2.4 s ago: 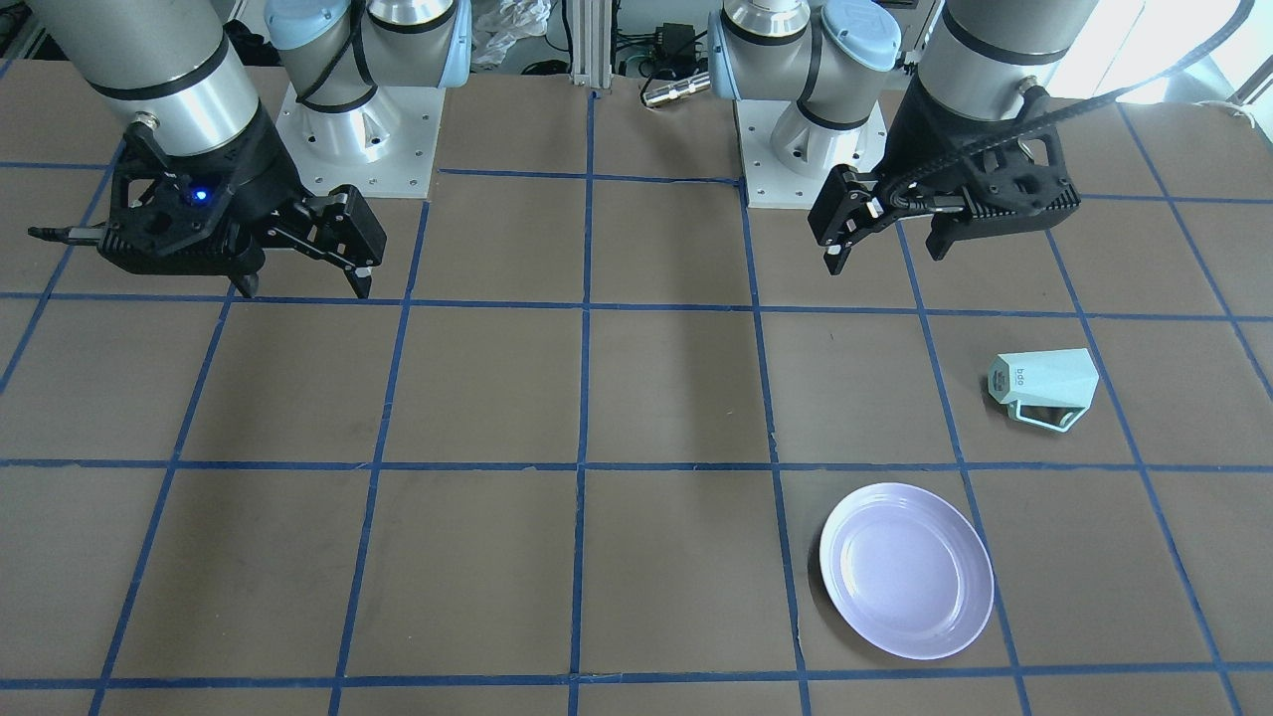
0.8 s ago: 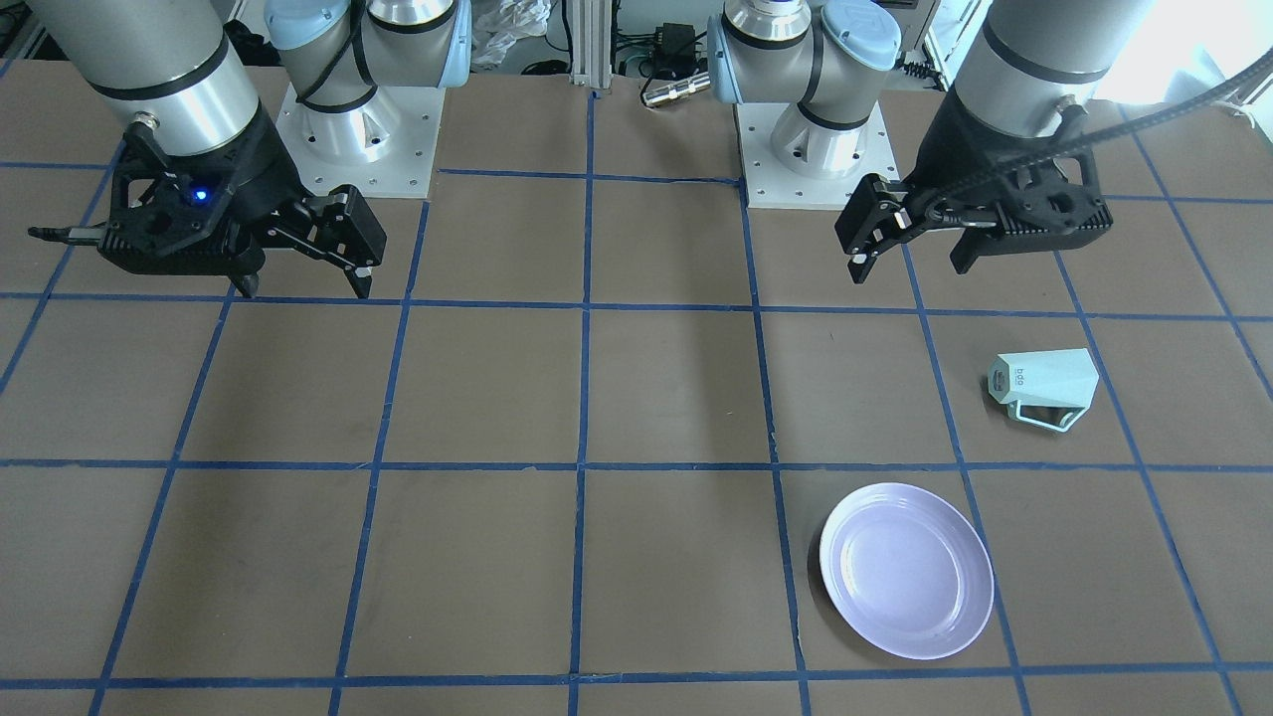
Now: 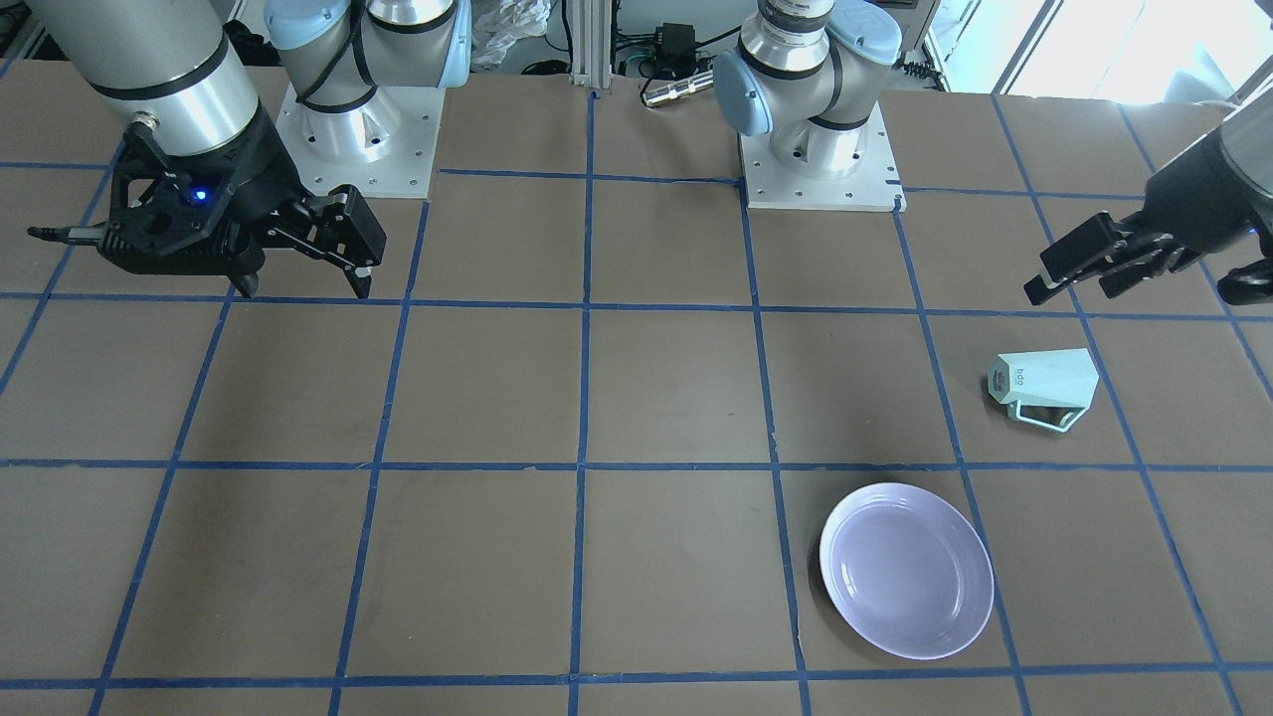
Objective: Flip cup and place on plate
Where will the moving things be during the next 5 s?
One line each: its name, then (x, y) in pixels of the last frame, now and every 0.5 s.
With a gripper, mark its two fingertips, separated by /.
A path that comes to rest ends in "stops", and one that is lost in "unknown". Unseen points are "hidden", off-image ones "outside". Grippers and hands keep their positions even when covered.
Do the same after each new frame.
mint green faceted cup: (1044, 382) (1044, 382) (1044, 382) (1044, 382) (1044, 382) (1043, 381) (1051, 379) (1071, 377) (1094, 363) (1058, 399) (1010, 453)
robot's left gripper: (1100, 292)/(1030, 299) (1142, 312)/(1090, 315) (1161, 341)/(1121, 334) (1140, 369)/(1111, 352) (1092, 371)/(1076, 350) (1072, 362)/(1067, 347) (1071, 356)/(1070, 353) (1092, 349)/(1092, 347) (1113, 328)/(1112, 327) (1071, 345)/(1068, 343) (1007, 415)/(1004, 413)

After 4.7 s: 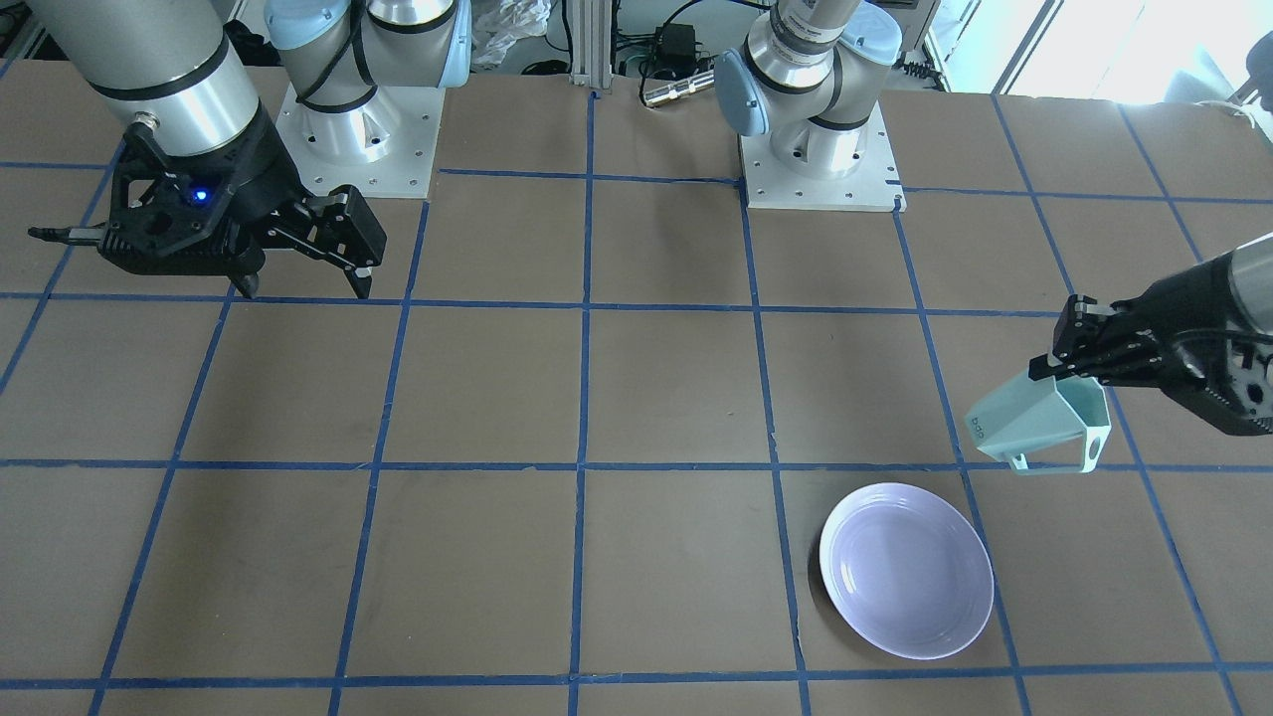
mint green faceted cup: (1038, 418) (984, 484) (933, 547) (927, 548) stops
robot's left gripper: (1036, 373)/(1034, 371) (973, 454)/(969, 452) (922, 495)/(919, 493) (906, 509)/(904, 507) (900, 515)/(897, 513) (905, 518)/(891, 510) (959, 490)/(884, 456) (966, 366)/(879, 352) (935, 273)/(850, 273) (918, 260)/(829, 265) (915, 261)/(823, 266)

